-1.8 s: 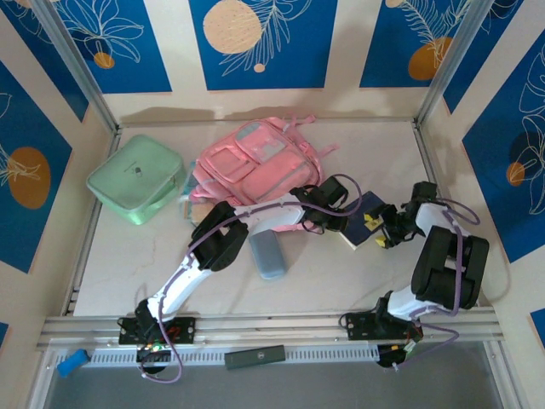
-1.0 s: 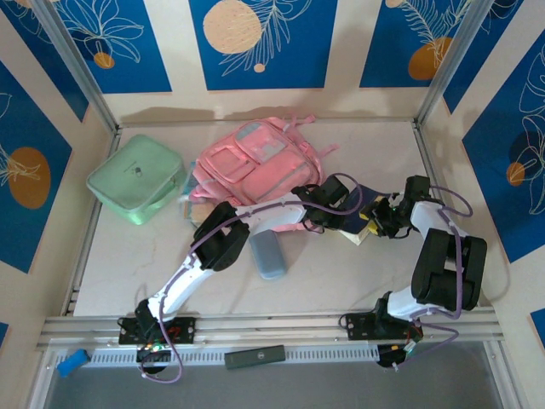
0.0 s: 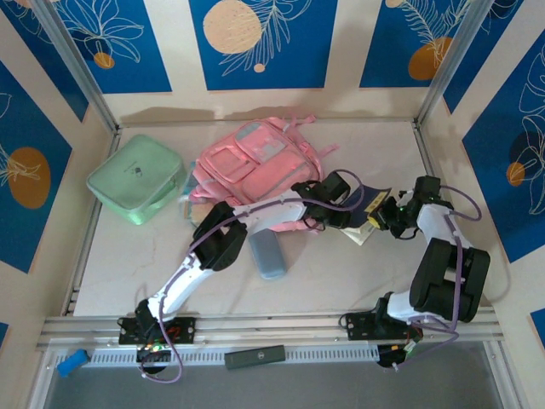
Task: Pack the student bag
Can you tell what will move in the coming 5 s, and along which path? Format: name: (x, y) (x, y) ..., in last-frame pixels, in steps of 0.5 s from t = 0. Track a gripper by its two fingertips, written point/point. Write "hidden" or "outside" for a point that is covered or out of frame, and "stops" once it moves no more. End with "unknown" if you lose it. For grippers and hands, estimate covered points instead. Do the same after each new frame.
navy book with yellow label: (362, 212) (356, 197) (311, 188) (286, 181) (287, 176) (298, 162) (297, 164) (337, 165) (374, 171) (374, 171) (361, 176)
robot's left gripper: (333, 220)/(344, 222) (287, 178)/(307, 179) (263, 187)/(280, 180) (271, 179)/(278, 171) (273, 169)/(274, 168) (284, 153)/(284, 151) (283, 159)/(285, 158) (274, 169)/(284, 166) (285, 195)/(299, 207) (292, 183)/(301, 196) (300, 185)/(300, 185)
robot's right gripper: (371, 219)/(371, 219) (371, 201)/(371, 201) (320, 186)/(320, 186) (304, 180)/(304, 180) (308, 191)/(309, 192) (304, 185)/(315, 199) (306, 179)/(308, 184) (341, 181)/(341, 182) (374, 186)/(375, 187) stops

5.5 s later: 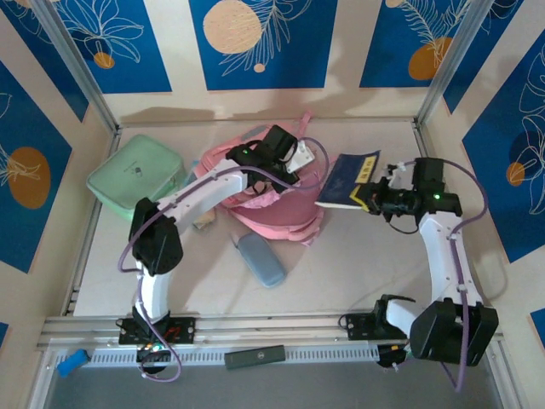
pink backpack: (264, 179) (267, 181) (267, 181) (267, 181) (268, 181) (269, 176) (271, 169) stops
navy book with yellow label: (348, 181) (310, 207) (281, 187) (274, 182) (271, 176) hidden hidden hidden hidden hidden hidden
robot's left gripper: (289, 175)/(290, 175) (284, 154)/(284, 154) (281, 149)/(282, 150) (281, 149)/(281, 149) (281, 149)/(281, 149) (296, 148)/(296, 148) (280, 157)/(299, 160) (223, 216)/(241, 209) (227, 211)/(238, 200) (234, 203)/(240, 196) (230, 204)/(237, 192)
robot's right gripper: (353, 196)/(354, 198) (314, 221)/(315, 222) (286, 187)/(290, 191) (293, 203)/(300, 207) (294, 196)/(294, 196) (324, 183)/(326, 185) (327, 193)/(335, 198) (289, 233)/(301, 234) (264, 229)/(274, 229) (262, 225)/(272, 225) (263, 221)/(273, 222)

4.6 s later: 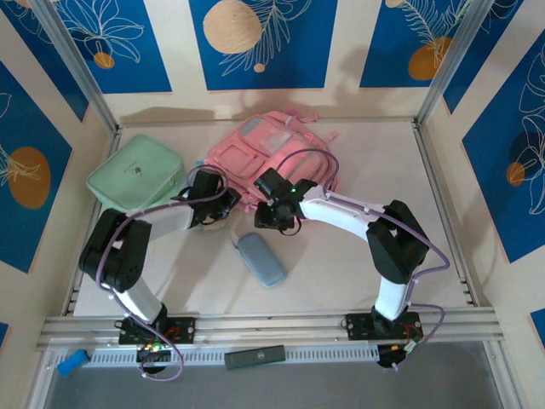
pink backpack: (272, 165) (272, 165) (275, 163) (278, 163) (280, 163) (282, 164) (282, 164) (283, 164) (288, 163) (298, 160) (302, 158)
small tan packet: (213, 217) (213, 217) (215, 219) (219, 221) (222, 224) stops
robot's left gripper: (232, 205)/(238, 198) (231, 206)/(239, 194) (239, 193)/(240, 193) (246, 194)/(247, 194) (252, 193)/(252, 193) (252, 194)/(253, 193) (252, 193)/(253, 192) (253, 192)/(253, 191) (256, 191)/(256, 191) (263, 183)/(264, 183) (263, 183)/(269, 176)
robot's right gripper: (262, 223)/(272, 224) (263, 221)/(272, 222) (262, 224)/(272, 225) (256, 219)/(268, 220) (262, 211)/(270, 211) (261, 204)/(269, 203) (265, 202)/(271, 201) (269, 201)/(270, 201) (288, 210)/(289, 210) (303, 219)/(303, 219) (303, 217)/(304, 217)

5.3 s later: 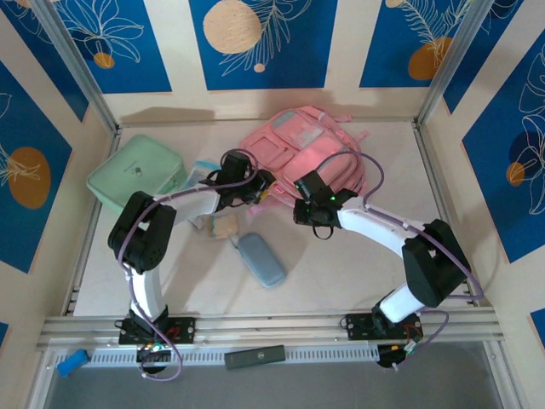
pink backpack: (302, 157) (301, 157) (301, 157) (298, 160) (297, 161) (296, 162) (295, 163) (294, 163) (292, 165) (307, 167) (322, 175)
robot's left gripper: (268, 192)/(275, 183) (284, 208)/(289, 198) (289, 198)/(290, 197) (287, 197)/(288, 196) (285, 197)/(286, 196) (285, 196)/(286, 195) (283, 196)/(284, 195) (282, 195)/(283, 194) (280, 194)/(281, 194) (278, 189)/(279, 188) (267, 190)/(275, 179)
robot's right gripper: (302, 215)/(308, 215) (305, 210)/(314, 212) (299, 211)/(311, 214) (299, 206)/(307, 208) (302, 209)/(313, 211) (295, 209)/(306, 211) (294, 208)/(299, 209) (295, 208)/(297, 208) (307, 212)/(307, 212) (321, 221)/(321, 221) (304, 221)/(304, 221)

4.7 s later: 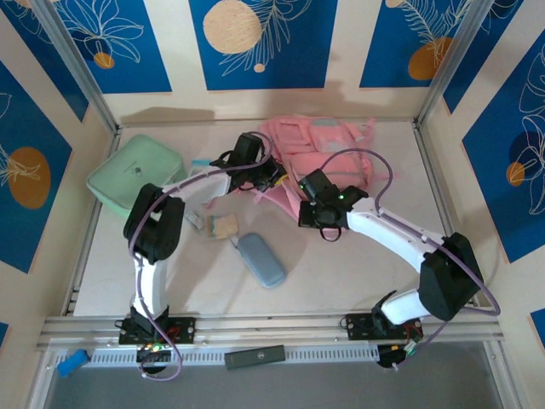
pink backpack: (318, 168) (324, 179) (324, 179) (315, 176) (313, 176) (312, 175) (308, 175) (305, 174) stops
blue and white packet: (200, 179) (207, 170) (207, 170) (207, 170) (207, 170) (207, 170) (207, 170) (207, 169) (207, 164) stops
robot's left gripper: (284, 176)/(285, 174) (280, 206)/(289, 195) (293, 205)/(293, 204) (268, 192)/(268, 191) (269, 211)/(278, 197) (281, 217)/(282, 214) (266, 204)/(267, 204) (250, 195)/(251, 195) (245, 192)/(256, 180) (280, 220)/(289, 209) (278, 215)/(279, 214)
robot's right gripper: (310, 219)/(310, 219) (302, 221)/(303, 221) (303, 222)/(303, 222) (315, 228)/(315, 228) (301, 226)/(302, 226) (301, 226)/(301, 226) (321, 226)/(321, 226) (335, 218)/(336, 218) (324, 220)/(324, 220) (324, 222)/(324, 222) (342, 216)/(342, 216)

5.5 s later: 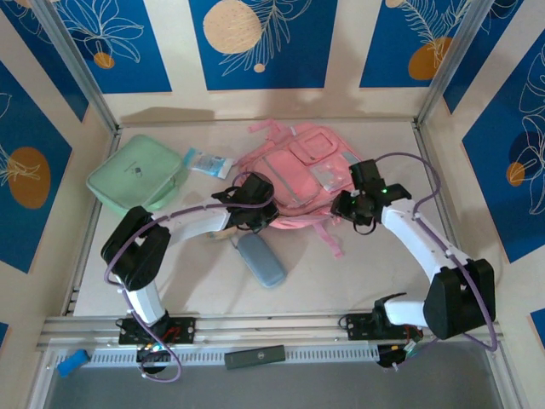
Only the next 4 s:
pink backpack: (301, 175) (302, 175) (302, 176) (302, 176) (302, 174) (307, 173) (314, 175) stops
robot's left gripper: (274, 216)/(275, 216) (261, 220)/(271, 214) (275, 207)/(283, 202) (278, 216)/(285, 213) (274, 215)/(281, 213) (265, 207)/(273, 205) (265, 188)/(275, 186) (289, 204)/(297, 203) (287, 212)/(290, 211)
robot's right gripper: (337, 211)/(348, 215) (331, 203)/(345, 213) (329, 194)/(341, 206) (330, 187)/(342, 198) (328, 185)/(340, 195) (338, 193)/(338, 194) (332, 207)/(333, 207) (328, 198)/(340, 206) (318, 194)/(335, 194)

